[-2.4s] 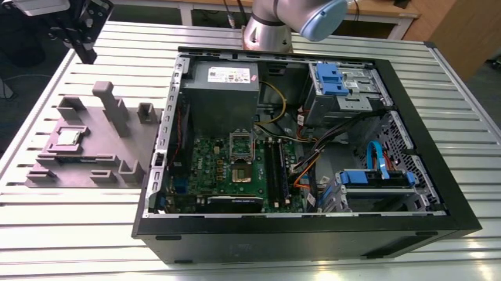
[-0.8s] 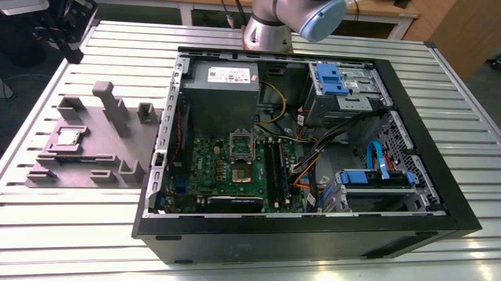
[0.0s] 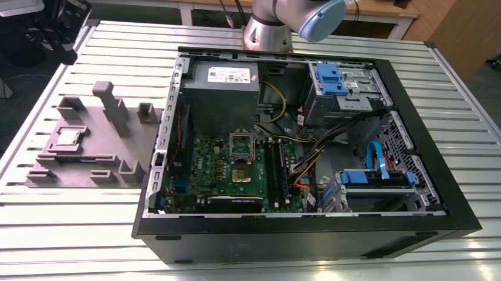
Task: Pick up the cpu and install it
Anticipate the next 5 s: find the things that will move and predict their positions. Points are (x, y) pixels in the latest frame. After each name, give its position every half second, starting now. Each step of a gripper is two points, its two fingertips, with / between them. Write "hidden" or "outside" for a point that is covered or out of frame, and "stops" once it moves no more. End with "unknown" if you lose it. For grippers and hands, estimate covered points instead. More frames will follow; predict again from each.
gripper: (71, 63)/(71, 63) (68, 63)/(68, 63) (65, 63)/(65, 63) (61, 63)/(61, 63) (60, 63)/(59, 63) (59, 63)/(58, 63) (58, 63)/(58, 63) (54, 63)/(54, 63) (48, 63)/(47, 63) (40, 63)/(40, 63) (34, 63)/(34, 63)

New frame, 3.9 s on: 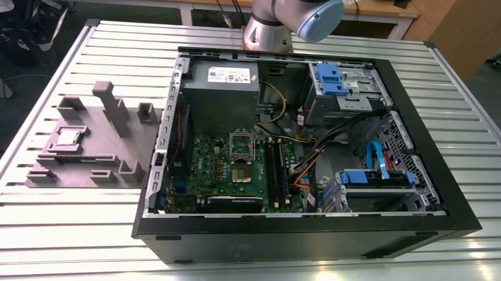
gripper: (49, 63)/(49, 63) (41, 63)/(41, 63) (36, 63)/(35, 63) (30, 63)/(30, 63) (26, 63)/(26, 63) (24, 63)/(23, 63) (22, 63)/(21, 63) (17, 63)/(17, 63) (13, 63)/(13, 63) stops

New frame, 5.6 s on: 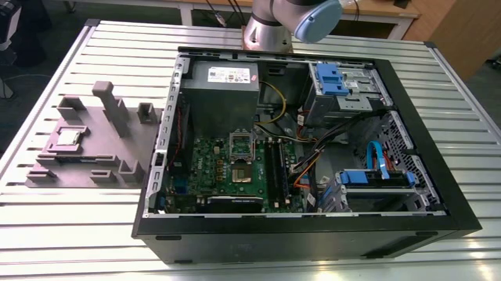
gripper: (10, 63)/(9, 63) (10, 63)/(9, 63) (15, 64)/(3, 63) (22, 63)/outside (24, 63)/outside (24, 63)/outside (25, 64)/outside (25, 64)/outside (26, 64)/outside (30, 64)/outside (33, 69)/outside

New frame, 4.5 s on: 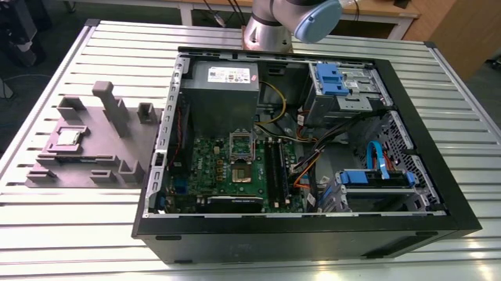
gripper: (30, 64)/outside (33, 69)/outside (36, 73)/outside (36, 73)/outside (37, 74)/outside (38, 75)/outside (39, 77)/(0, 77) (41, 79)/(3, 79) (43, 82)/(5, 82) (45, 85)/(8, 85) (47, 87)/(10, 87)

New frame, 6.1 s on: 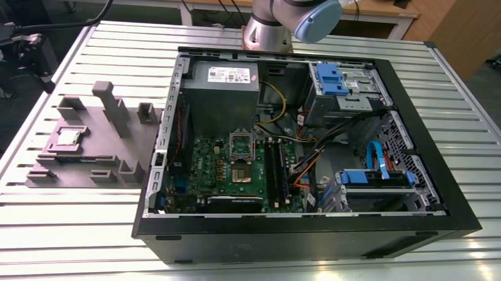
gripper: (50, 92)/(14, 92) (53, 96)/(18, 96) (56, 100)/(21, 100) (57, 102)/(22, 103) (57, 103)/(23, 104) (57, 103)/(23, 104) (57, 103)/(23, 104) (57, 104)/(23, 104) (59, 107)/(25, 107) (62, 109)/(28, 111) (64, 113)/(31, 114)

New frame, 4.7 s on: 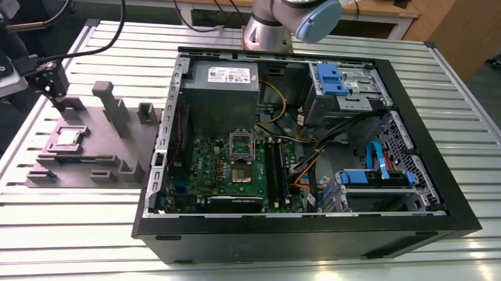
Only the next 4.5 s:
gripper: (63, 111)/(29, 112) (65, 114)/(32, 115) (66, 116)/(34, 117) (66, 116)/(34, 117) (67, 117)/(34, 118) (68, 119)/(36, 120) (70, 121)/(38, 122) (72, 124)/(41, 125) (75, 128)/(44, 128) (78, 133)/(49, 134)

